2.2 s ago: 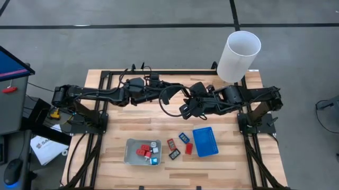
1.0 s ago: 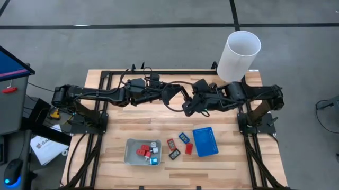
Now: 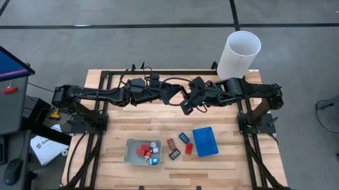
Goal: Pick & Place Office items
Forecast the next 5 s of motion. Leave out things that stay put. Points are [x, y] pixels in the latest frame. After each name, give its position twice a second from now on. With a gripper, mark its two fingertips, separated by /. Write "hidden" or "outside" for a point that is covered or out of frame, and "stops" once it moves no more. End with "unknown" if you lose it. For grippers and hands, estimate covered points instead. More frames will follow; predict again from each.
black digital timer: [184, 92] [183, 92] [188, 102] [199, 126] [206, 144] hidden hidden hidden [201, 145] stops
robot's left gripper: [180, 86]/[182, 87] [179, 85]/[182, 88] [170, 73]/[172, 76] [142, 74]/[146, 77] [136, 81]/[139, 85] [139, 84]/[142, 88] [139, 86]/[143, 89] [139, 86]/[143, 89] [139, 86]/[143, 89] [147, 96]/[151, 100] [145, 96]/[149, 100]
robot's right gripper: [184, 97]/[187, 95] [183, 97]/[185, 96] [185, 103]/[186, 102] [204, 128]/[205, 127] [206, 152]/[208, 151] [206, 147]/[208, 147] [204, 146]/[205, 146] [202, 146]/[204, 146] [199, 144]/[205, 142] [188, 130]/[193, 127] [181, 129]/[186, 125]

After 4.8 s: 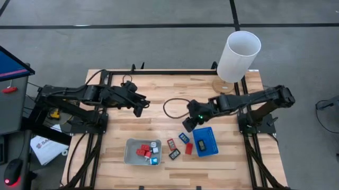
robot's left gripper: [147, 97]/[151, 101] [142, 93]/[145, 97] [120, 87]/[121, 92] [126, 97]/[125, 102] [126, 100]/[125, 104] [130, 101]/[129, 105] stops
robot's right gripper: [185, 125]/[189, 122] [169, 146]/[173, 141] [179, 136]/[183, 128] [180, 142]/[184, 135] [181, 138]/[185, 132] [181, 140]/[185, 133] [180, 140]/[184, 134] [179, 136]/[181, 133] [185, 123]/[188, 120] [199, 136]/[204, 135] [206, 144]/[211, 143]

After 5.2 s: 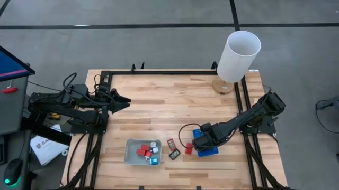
red digital timer: [172, 145] [172, 145] [172, 145] [172, 145] [172, 145] [172, 145] [172, 145] [172, 145] [171, 141] [166, 131] hidden
robot's right gripper: [205, 144]/[211, 142] [197, 140]/[204, 138] [182, 130]/[188, 127] [177, 138]/[183, 133] [170, 142]/[177, 138] [169, 144]/[176, 140] [168, 144]/[175, 141] [170, 146]/[177, 143] [172, 143]/[177, 140] [170, 125]/[174, 123] [181, 114]/[185, 111]

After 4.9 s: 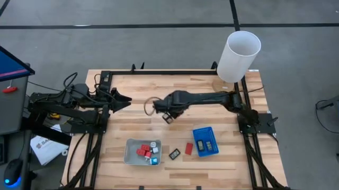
robot's right gripper: [176, 112]/[180, 109] [204, 132]/[208, 129] [206, 145]/[212, 143] [195, 146]/[203, 144] [179, 152]/[182, 146] [176, 152]/[172, 145] [176, 161]/[172, 154] [177, 156]/[173, 150] [177, 155]/[174, 149] [175, 152]/[173, 147] [188, 143]/[187, 138]

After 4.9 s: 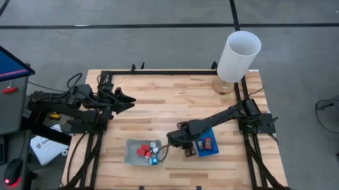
robot's right gripper: [184, 145]/[183, 141] [194, 133]/[194, 129] [203, 137]/[204, 133] [204, 139]/[207, 134] [200, 140]/[203, 134] [188, 149]/[191, 143] [180, 155]/[183, 144] [186, 155]/[189, 141] stops

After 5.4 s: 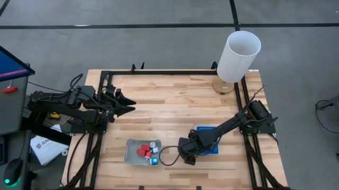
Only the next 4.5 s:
robot's right gripper: [186, 156]/[189, 142] [187, 156]/[190, 143] [189, 152]/[191, 143] [179, 138]/[183, 129] [201, 148]/[208, 139] [207, 142]/[215, 136] [205, 145]/[214, 138] [206, 142]/[217, 133] [206, 145]/[214, 138] [201, 149]/[208, 143]

